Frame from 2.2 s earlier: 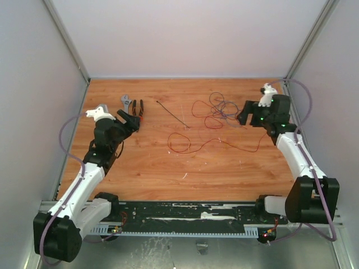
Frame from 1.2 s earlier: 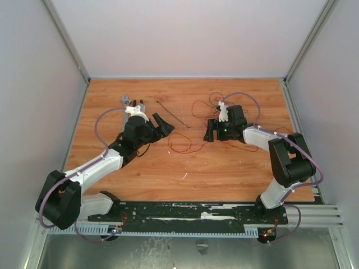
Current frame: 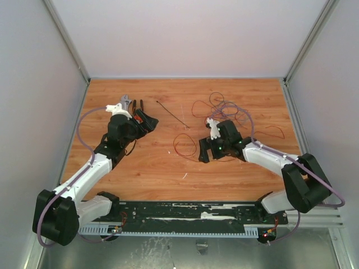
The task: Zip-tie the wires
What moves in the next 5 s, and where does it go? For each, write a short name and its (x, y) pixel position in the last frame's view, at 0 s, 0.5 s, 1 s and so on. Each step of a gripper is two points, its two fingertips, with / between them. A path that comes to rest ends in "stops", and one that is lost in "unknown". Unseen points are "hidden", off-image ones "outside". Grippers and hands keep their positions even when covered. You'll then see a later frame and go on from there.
purple wire: (222, 105) (222, 105) (222, 105) (223, 105) (223, 105) (220, 73) (235, 60) (220, 54) stops
left gripper: (138, 109)/(159, 120) (122, 106)/(145, 116) (123, 106)/(146, 117) (123, 107)/(147, 117) (124, 107)/(148, 117) (123, 105)/(148, 114) (133, 94)/(159, 105) (156, 91)/(181, 105) (176, 85)/(199, 99) (189, 94)/(211, 111) (204, 91)/(223, 107)
right gripper: (200, 161)/(216, 159) (211, 120)/(224, 120) (212, 115)/(222, 114) (215, 113)/(221, 113) (218, 111)/(220, 112) (226, 61)/(229, 62) (228, 22)/(230, 24) (223, 19)/(225, 20) stops

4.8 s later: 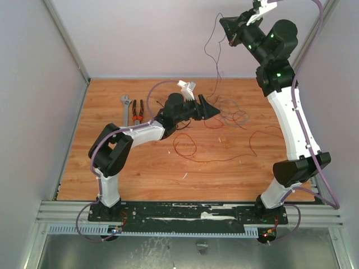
purple wire: (217, 54) (222, 53) (224, 53) (259, 52) (260, 55) (229, 51) (232, 52) (230, 55) (232, 59) (236, 63) (235, 69)
left gripper: (201, 95)/(220, 112) (210, 85)/(227, 99) (220, 97)/(223, 100) (184, 105)/(187, 108) (178, 100)/(183, 104) (166, 80)/(179, 99) (179, 99)/(190, 114) (198, 111)/(207, 125) (214, 114)/(219, 122) (222, 118)/(227, 125) (230, 127)/(233, 139)
right gripper: (219, 20)/(221, 21) (224, 20)/(225, 21) (229, 19)/(230, 21) (284, 13)/(286, 14) (265, 22)/(267, 23) (254, 15)/(256, 17) (249, 18)/(251, 21) (249, 20)/(250, 23) (251, 24)/(253, 27) stops

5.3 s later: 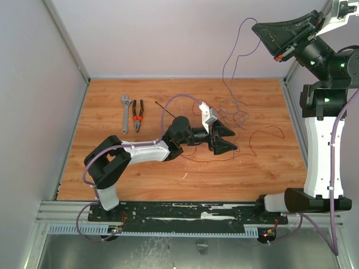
purple wire: (234, 73) (233, 70) (232, 68) (233, 68) (233, 68) (234, 68) (227, 68) (219, 81) (208, 84) (174, 79) (119, 106)
left gripper: (236, 133)/(238, 147) (229, 128)/(235, 141) (224, 121)/(233, 135) (227, 116)/(237, 129) (230, 118)/(236, 127) (223, 120)/(225, 122) (193, 91)/(195, 93) (174, 61)/(177, 63) (171, 52)/(174, 55) (142, 50)/(146, 53) (115, 57)/(120, 60)
right gripper: (252, 26)/(253, 29) (252, 27)/(253, 30) (252, 27)/(254, 30) (252, 29)/(254, 32) (254, 29)/(255, 32) (258, 32)/(259, 35) (261, 66)/(262, 68) (256, 100)/(258, 102) (247, 108)/(250, 113) (250, 109)/(255, 115) (262, 114)/(267, 118)

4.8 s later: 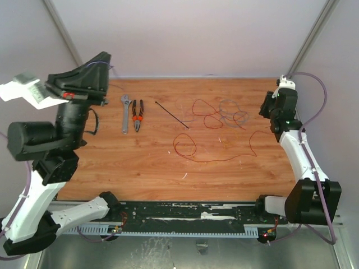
purple wire: (137, 78) (123, 122) (150, 126) (170, 130) (170, 132) (164, 132) (163, 130) (161, 125) (180, 117) (211, 123) (213, 133)
left gripper: (105, 52)/(111, 55) (129, 63)/(134, 66) (148, 70)/(152, 73) (162, 80)/(165, 84) (162, 86)/(165, 90) (158, 86)/(161, 88) (155, 84)/(158, 87) (148, 81)/(151, 84) (153, 89)/(156, 92) (176, 112)/(178, 114) (177, 130)/(178, 133)
right gripper: (260, 113)/(265, 117) (253, 115)/(254, 121) (231, 114)/(225, 128) (209, 120)/(199, 139) (194, 133)/(187, 154) (185, 144)/(181, 162) (183, 142)/(182, 148) (193, 131)/(194, 133) (233, 115)/(235, 117) (275, 118)/(277, 119) (275, 134)/(277, 135)

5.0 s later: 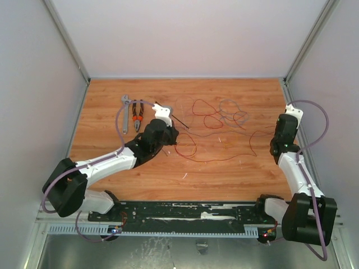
purple wire: (213, 133) (213, 135) (213, 137) (213, 140) (213, 145) stops
left gripper: (177, 131)/(178, 134) (177, 132)/(180, 139) (177, 132)/(182, 144) (179, 132)/(186, 147) (178, 130)/(189, 147) (148, 114)/(168, 124) (143, 114)/(164, 124) stops
right gripper: (275, 134)/(277, 136) (275, 138)/(278, 139) (276, 141)/(280, 142) (278, 138)/(299, 146) (273, 135)/(306, 146) (248, 122)/(261, 127) (229, 110)/(241, 113) (219, 104)/(231, 105) (227, 107)/(237, 108) (232, 107)/(239, 108) (236, 102)/(239, 103)

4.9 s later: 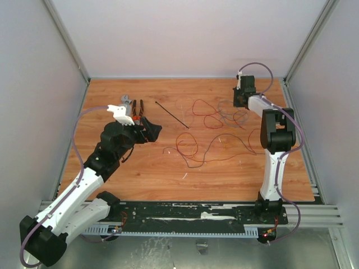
looped red wire: (216, 115) (216, 115) (216, 115) (216, 115) (216, 115) (216, 115) (216, 115) (216, 115) (215, 115) (215, 114) (216, 105)
left gripper: (142, 117)/(162, 127) (141, 112)/(162, 122) (142, 113)/(163, 122) (143, 114)/(164, 125) (143, 115)/(164, 126) (143, 115)/(164, 126) (144, 115)/(164, 127) (144, 115)/(164, 127) (144, 115)/(164, 127) (145, 116)/(165, 127) (145, 107)/(167, 118)
right gripper: (235, 106)/(238, 106) (240, 83)/(243, 84) (236, 110)/(242, 110) (239, 114)/(246, 115) (237, 114)/(245, 115) (236, 117)/(243, 118) (236, 116)/(244, 117) (234, 112)/(242, 113) (230, 110)/(239, 112) (233, 108)/(236, 109) (235, 74)/(237, 76)

